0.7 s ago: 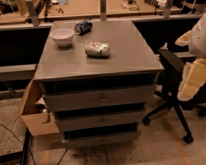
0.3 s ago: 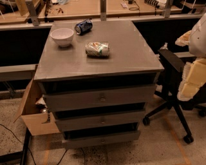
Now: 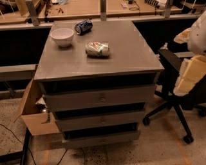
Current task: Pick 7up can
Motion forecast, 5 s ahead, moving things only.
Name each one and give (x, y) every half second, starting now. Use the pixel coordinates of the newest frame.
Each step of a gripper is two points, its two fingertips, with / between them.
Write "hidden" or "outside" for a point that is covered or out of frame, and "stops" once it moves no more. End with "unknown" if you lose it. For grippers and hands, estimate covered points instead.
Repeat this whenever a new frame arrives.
crumpled silver 7up can: (98, 49) (98, 49) (98, 49) (98, 49) (98, 49) (98, 49) (98, 49) (98, 49) (98, 49) (97, 50) (94, 52)
robot gripper: (177, 93)/(175, 40) (163, 77)/(165, 29) (148, 68)/(154, 26) (135, 62)/(143, 25) (126, 60)/(137, 27) (120, 58)/(132, 29) (112, 57)/(124, 29) (105, 56)/(117, 30) (100, 56)/(110, 33) (95, 54)/(101, 39) (92, 53)/(95, 44)

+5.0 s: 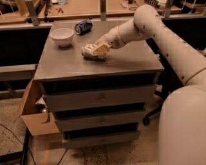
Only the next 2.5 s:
crumpled silver 7up can: (94, 52) (92, 54) (90, 55) (89, 55) (89, 56) (88, 53)
robot gripper: (92, 53)/(95, 44) (91, 56)/(94, 44) (89, 59)/(92, 44) (88, 60)/(90, 46) (86, 58)/(88, 48) (86, 55)/(87, 45)

